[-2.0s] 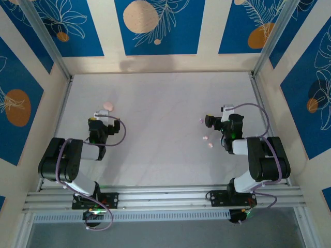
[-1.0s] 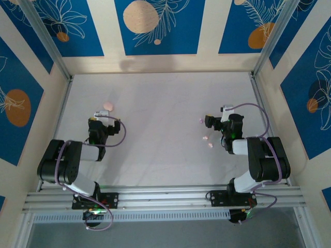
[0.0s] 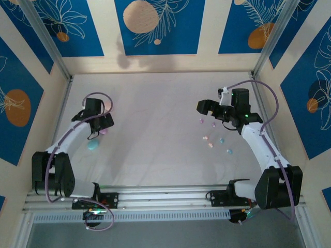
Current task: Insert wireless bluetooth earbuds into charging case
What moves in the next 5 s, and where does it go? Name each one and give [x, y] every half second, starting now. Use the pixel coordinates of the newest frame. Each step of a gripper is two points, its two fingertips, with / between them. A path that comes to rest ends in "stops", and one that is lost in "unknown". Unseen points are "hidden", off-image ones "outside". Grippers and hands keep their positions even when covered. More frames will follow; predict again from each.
purple charging case: [102, 130] [102, 130] [104, 130] [111, 131] [138, 137] [163, 141] [162, 141] hidden hidden hidden [166, 139]
robot's left gripper: [89, 126]/[106, 120] [92, 128]/[106, 121] [96, 129]/[106, 123] [102, 128]/[107, 125] [136, 135]/[142, 133] [157, 140]/[168, 137] [131, 130]/[144, 124] [115, 130]/[127, 122] [117, 130]/[128, 123] [122, 131]/[134, 125] [126, 130]/[137, 125]
robot's right gripper: [201, 104]/[215, 108] [202, 110]/[216, 115] [202, 113]/[216, 120] [202, 114]/[216, 121] [196, 120]/[210, 125] [193, 125]/[206, 129] [177, 135]/[189, 136] [160, 141]/[173, 137] [162, 141]/[171, 137] [164, 140]/[170, 137] [167, 143]/[173, 139]

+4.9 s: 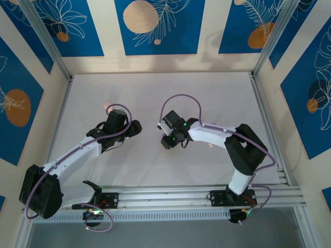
purple charging case: [166, 138] [166, 142] [166, 139] [166, 138] [166, 137] [166, 133] [166, 129] [167, 127] [167, 127] [168, 125] [169, 122]
robot's left gripper: [126, 130]/[137, 125] [127, 134]/[138, 129] [137, 138]/[148, 134] [152, 131]/[159, 127] [163, 134]/[168, 131] [166, 130]/[167, 129] [165, 124]/[167, 122] [165, 123]/[166, 121] [165, 123]/[166, 121] [164, 125]/[168, 120] [161, 119]/[165, 126]
robot's right gripper: [167, 140]/[173, 136] [169, 147]/[173, 143] [168, 140]/[172, 135] [168, 139]/[171, 133] [166, 137]/[170, 131] [168, 133]/[175, 122] [169, 132]/[175, 121] [169, 128]/[173, 118] [167, 127]/[171, 119] [169, 126]/[171, 119] [171, 124]/[172, 118]

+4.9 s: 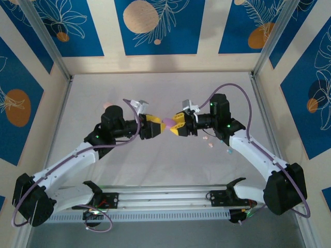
robot's left gripper: [160, 119]/[165, 124] [166, 122]/[169, 129] [167, 122]/[170, 128] [168, 123]/[169, 128] [167, 125]/[169, 130] [168, 126]/[169, 131] [169, 124]/[171, 134] [171, 125]/[173, 134] [171, 128]/[173, 133] [171, 127]/[173, 132] [171, 125]/[173, 130]
robot's right gripper: [171, 123]/[172, 118] [171, 124]/[171, 118] [170, 124]/[170, 118] [170, 124]/[171, 117] [171, 115]/[174, 109] [170, 116]/[171, 113] [170, 116]/[170, 114] [169, 116]/[169, 115] [169, 116]/[170, 114] [169, 119]/[172, 110] [197, 96]/[204, 95]

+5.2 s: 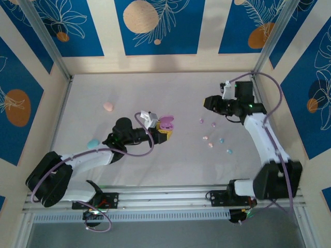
purple earbud: [214, 125] [214, 125] [214, 125] [214, 125] [214, 125] [214, 125] [214, 125] [214, 125] [214, 125] [213, 126] [206, 125]
robot's right gripper: [207, 101]/[212, 104] [212, 120]/[217, 123] [217, 120]/[223, 123] [215, 120]/[220, 122] [215, 122]/[219, 123] [216, 122]/[219, 123] [215, 123]/[218, 123] [215, 123]/[218, 123] [214, 123]/[218, 123] [214, 124]/[217, 124] [208, 121]/[211, 122]

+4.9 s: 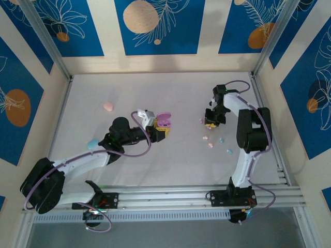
purple earbud: [209, 127] [193, 117] [188, 115] [180, 119] [173, 122] [171, 123] [171, 123] stops
robot's right gripper: [211, 125]/[214, 125] [194, 113]/[195, 116] [189, 109]/[189, 111] [182, 109]/[183, 110] [172, 114]/[173, 114] [172, 114]/[173, 114] stops

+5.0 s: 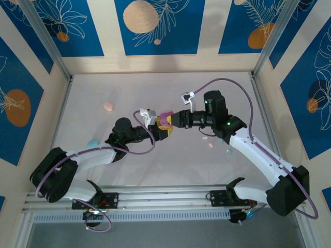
purple charging case: [166, 118] [166, 119] [165, 119] [163, 120] [162, 120] stops
purple earbud: hidden hidden [201, 121] [201, 121] [200, 121] [194, 119] stops
robot's left gripper: [171, 121]/[173, 126] [170, 121]/[173, 126] [169, 120]/[171, 126] [166, 121]/[169, 127] [165, 121]/[168, 127] stops
robot's right gripper: [169, 114]/[173, 113] [172, 113]/[177, 113] [192, 101]/[199, 102] [207, 121]/[212, 124] [202, 118]/[208, 120] [193, 121]/[200, 121] [189, 116]/[195, 115] [190, 114]/[196, 113] [192, 117]/[196, 116] stops

